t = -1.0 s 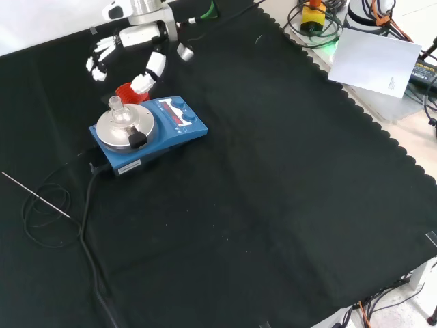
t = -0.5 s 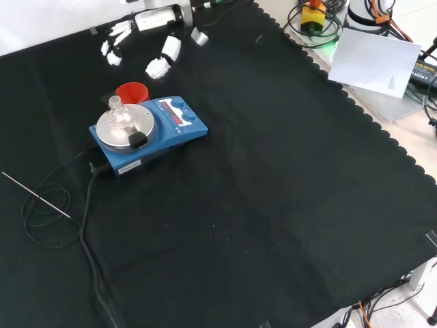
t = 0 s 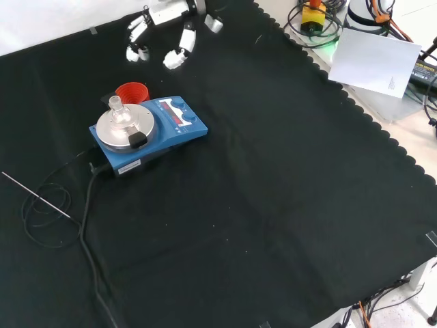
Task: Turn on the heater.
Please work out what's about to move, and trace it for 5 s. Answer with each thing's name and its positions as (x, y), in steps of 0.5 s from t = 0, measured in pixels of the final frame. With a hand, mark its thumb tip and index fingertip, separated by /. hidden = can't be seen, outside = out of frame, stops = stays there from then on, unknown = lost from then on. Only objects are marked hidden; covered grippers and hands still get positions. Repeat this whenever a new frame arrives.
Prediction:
white five-fingered robot hand: (168, 64)/(132, 59) (188, 62)/(152, 63) (199, 64)/(165, 70) (206, 70)/(175, 81) (211, 77)/(181, 94) (214, 82)/(184, 100) (218, 87)/(187, 106) (220, 90)/(190, 111) (220, 92)/(190, 112) stops

